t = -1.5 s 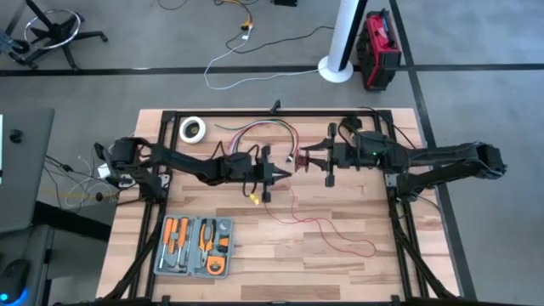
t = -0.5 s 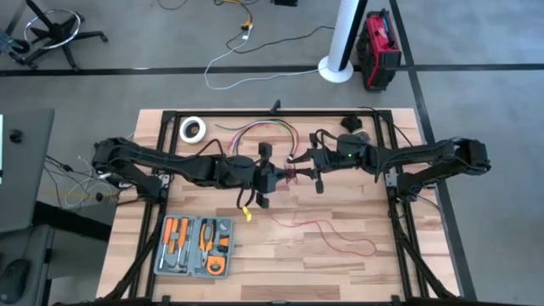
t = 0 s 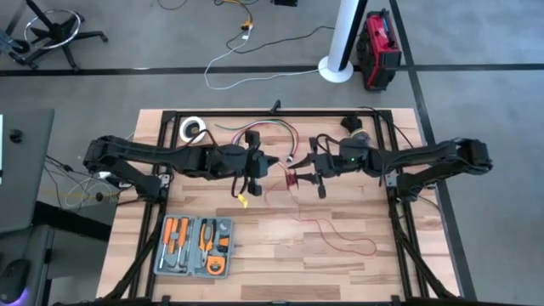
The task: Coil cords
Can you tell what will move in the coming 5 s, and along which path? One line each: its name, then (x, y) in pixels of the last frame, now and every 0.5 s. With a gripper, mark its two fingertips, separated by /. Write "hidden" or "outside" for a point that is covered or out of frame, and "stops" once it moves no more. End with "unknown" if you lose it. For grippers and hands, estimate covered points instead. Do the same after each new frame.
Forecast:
red wire spool: (292, 179) (292, 179) (293, 179) (294, 178) (295, 172) (297, 166) (298, 161) (298, 161) (298, 160) stops
left gripper: (280, 159)/(280, 160) (280, 158)/(280, 159) (280, 158)/(280, 159) (280, 158)/(280, 159) (284, 162)/(284, 166) (287, 165)/(288, 172) (293, 171)/(294, 179) (309, 181)/(307, 187) (312, 188)/(312, 190) (305, 194)/(305, 195) (297, 201)/(297, 201)
right gripper: (287, 167)/(292, 177) (288, 168)/(293, 177) (288, 168)/(294, 177) (290, 167)/(295, 176) (292, 161)/(297, 170) (295, 155)/(299, 165) (298, 149)/(301, 160) (298, 148)/(301, 160) (297, 147)/(301, 159) stops

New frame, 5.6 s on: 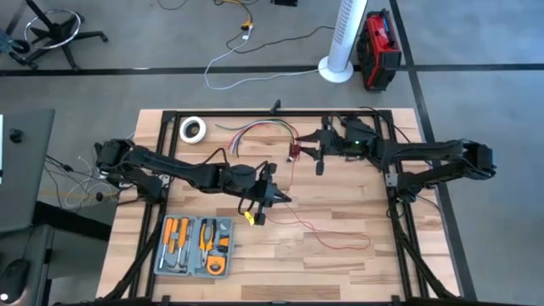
red wire spool: (294, 150) (289, 153) (287, 157) (286, 167) (286, 183) (286, 184) (288, 167) (290, 152) (290, 151) (292, 154) (292, 168)
thin red wire: (312, 224) (311, 224) (308, 222) (294, 209) (280, 195) (274, 190) (280, 191) (286, 192) stops
left gripper: (292, 200)/(292, 201) (289, 198)/(289, 199) (286, 189)/(286, 190) (277, 167)/(277, 168) (275, 144)/(275, 144) (275, 148)/(275, 149) (281, 166)/(281, 167) (286, 182)/(286, 183) (288, 186)/(288, 186) (288, 181)/(288, 182) (287, 169)/(287, 170)
right gripper: (295, 139)/(297, 149) (289, 141)/(292, 151) (286, 147)/(289, 155) (284, 156)/(288, 166) (282, 172)/(288, 180) (282, 173)/(289, 183) (287, 155)/(291, 166) (291, 141)/(293, 152) (293, 139)/(294, 150) (294, 142)/(295, 152) (291, 157)/(293, 166)

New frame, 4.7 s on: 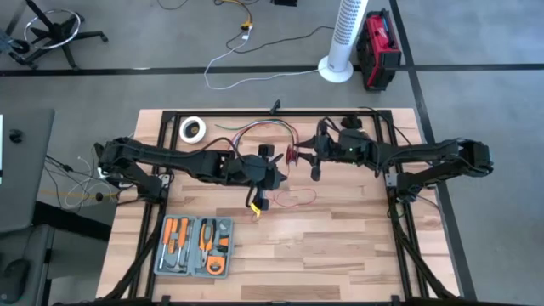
red wire spool: (292, 156) (292, 176) (292, 180) (293, 184) (292, 174) (290, 155) (292, 150) (293, 161) (292, 179) (295, 192) (297, 192)
left gripper: (287, 178)/(287, 178) (286, 164)/(286, 165) (284, 162)/(284, 163) (282, 161)/(282, 161) (282, 169)/(282, 169) (283, 183)/(283, 184) (287, 186)/(287, 187) (289, 178)/(289, 179) (287, 169)/(287, 169) (287, 163)/(287, 164) (285, 167)/(285, 168)
right gripper: (294, 144)/(295, 154) (288, 165)/(292, 173) (288, 168)/(294, 177) (289, 172)/(296, 181) (290, 162)/(296, 172) (292, 144)/(294, 154) (296, 139)/(295, 149) (294, 151)/(295, 160) (291, 168)/(295, 177) (291, 180)/(297, 189) (292, 179)/(300, 190)

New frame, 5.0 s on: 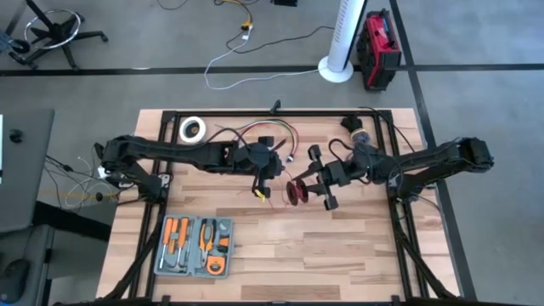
red wire spool: (297, 192) (295, 177) (292, 161) (292, 151) (293, 149) (295, 162) (297, 179) (300, 196) (297, 185) (292, 159) (292, 160)
thin red wire: (285, 189) (289, 189) (293, 189) (295, 188) (297, 187) (294, 189) (289, 188) (284, 188) stops
left gripper: (285, 167)/(285, 168) (283, 177)/(283, 178) (281, 186)/(281, 187) (281, 192)/(281, 193) (283, 192)/(283, 192) (283, 182)/(283, 183) (283, 174)/(283, 175) (283, 166)/(283, 167) (282, 173)/(282, 174) (282, 185)/(282, 186) (284, 182)/(284, 183)
right gripper: (292, 179)/(300, 190) (292, 164)/(298, 175) (292, 149)/(296, 161) (294, 140)/(295, 150) (298, 139)/(297, 148) (297, 153)/(298, 161) (295, 170)/(300, 177) (294, 186)/(302, 193) (294, 173)/(301, 183) (295, 148)/(296, 159) (295, 151)/(295, 160)

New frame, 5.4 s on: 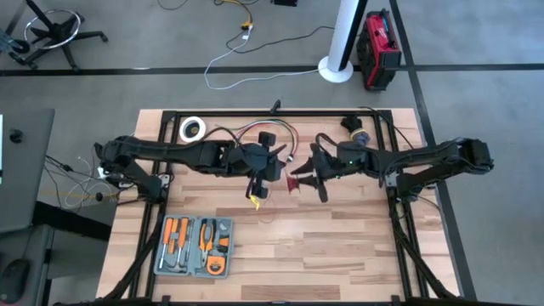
red wire spool: (292, 184) (296, 195) (296, 179) (291, 160) (290, 161) (292, 178) (294, 185) (295, 180) (290, 155) (291, 154) (291, 174)
thin red wire: (272, 200) (280, 178) (279, 178) (282, 177) (281, 177) (281, 176) (283, 173) (284, 169) (283, 168) (283, 173) (285, 173)
left gripper: (286, 164)/(286, 165) (286, 158)/(286, 159) (284, 167)/(284, 168) (284, 180)/(284, 181) (285, 180)/(285, 181) (287, 166)/(287, 167) (287, 160)/(287, 161) (285, 163)/(285, 164) (281, 179)/(281, 180) (283, 184)/(283, 185) (287, 172)/(287, 173)
right gripper: (290, 173)/(294, 181) (291, 183)/(298, 191) (293, 168)/(300, 178) (293, 149)/(295, 160) (292, 150)/(293, 159) (290, 167)/(294, 175) (290, 174)/(297, 183) (291, 168)/(298, 178) (292, 143)/(294, 155) (295, 143)/(295, 153) (291, 164)/(294, 173)

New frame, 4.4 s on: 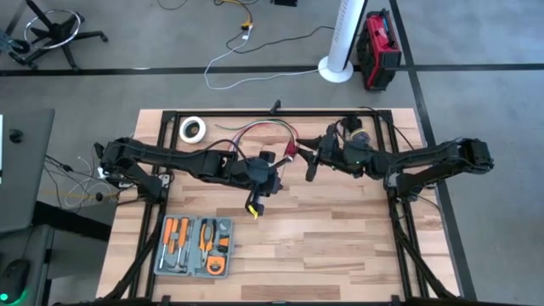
red wire spool: (291, 150) (291, 170) (291, 179) (290, 170) (290, 161) (291, 169) (293, 182) (295, 196) (292, 176) (289, 163) (291, 173)
left gripper: (282, 187)/(282, 188) (286, 174)/(286, 175) (287, 169)/(287, 170) (284, 176)/(284, 177) (282, 183)/(282, 184) (284, 179)/(284, 180) (287, 172)/(287, 173) (290, 166)/(290, 167) (286, 172)/(286, 173) (287, 179)/(287, 180) (289, 176)/(289, 177)
right gripper: (296, 139)/(295, 150) (292, 160)/(294, 169) (290, 168)/(293, 177) (291, 159)/(294, 169) (292, 150)/(294, 161) (292, 158)/(295, 168) (291, 171)/(296, 180) (290, 184)/(298, 192) (293, 164)/(296, 176) (293, 152)/(294, 162) (292, 162)/(295, 171)

